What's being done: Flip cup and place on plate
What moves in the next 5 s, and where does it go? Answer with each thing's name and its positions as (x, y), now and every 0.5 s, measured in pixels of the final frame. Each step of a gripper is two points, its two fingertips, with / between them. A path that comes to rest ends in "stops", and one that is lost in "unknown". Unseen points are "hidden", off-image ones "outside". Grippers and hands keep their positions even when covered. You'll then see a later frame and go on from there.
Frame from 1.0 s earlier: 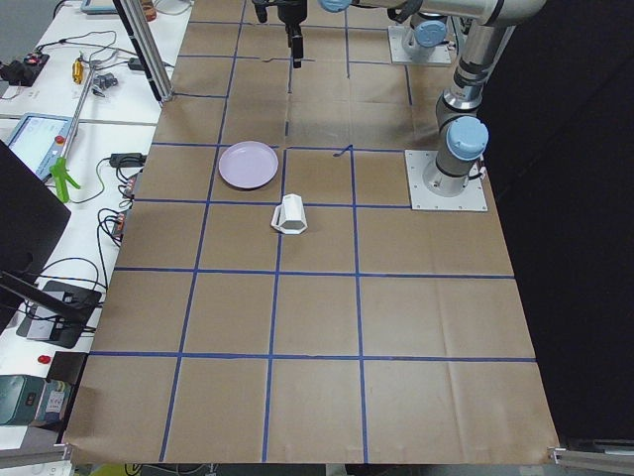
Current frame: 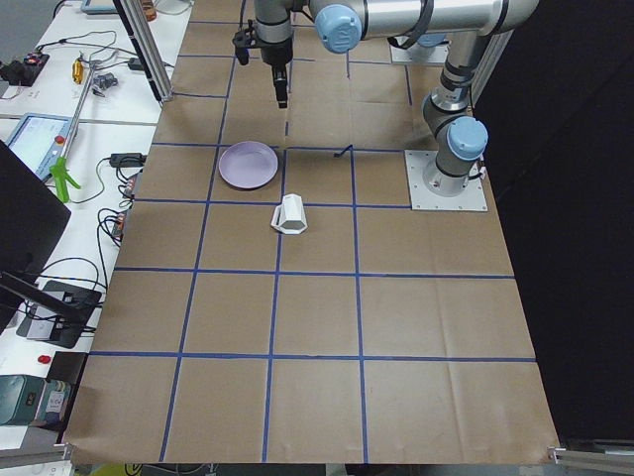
white faceted cup: (289, 214) (289, 214) (289, 214) (289, 214) (289, 214) (288, 214) (287, 214) (285, 212) (284, 198) (282, 172) (274, 145)
black robot gripper: (283, 107)/(282, 99) (285, 155)/(285, 147) (287, 202)/(287, 195) (292, 219)/(292, 218) (298, 214)/(298, 223) (295, 211)/(295, 221) (290, 209)/(291, 217) (286, 206)/(287, 212) (284, 195)/(285, 201) (277, 163)/(278, 168) (266, 131)/(267, 133)

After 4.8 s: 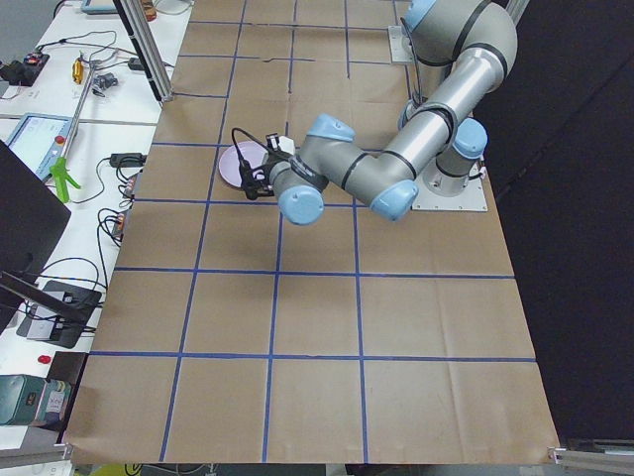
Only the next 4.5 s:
white faceted cup: (280, 152) (261, 132) (247, 119) (246, 132) (248, 150) stops
black robot gripper: (271, 137)/(272, 141) (255, 118)/(256, 118) (244, 107)/(244, 104) (244, 120)/(245, 116) (248, 137)/(249, 133) (257, 133)/(257, 128) (265, 130)/(265, 123) (279, 115)/(279, 108) (294, 97)/(294, 90) (309, 79)/(309, 72)

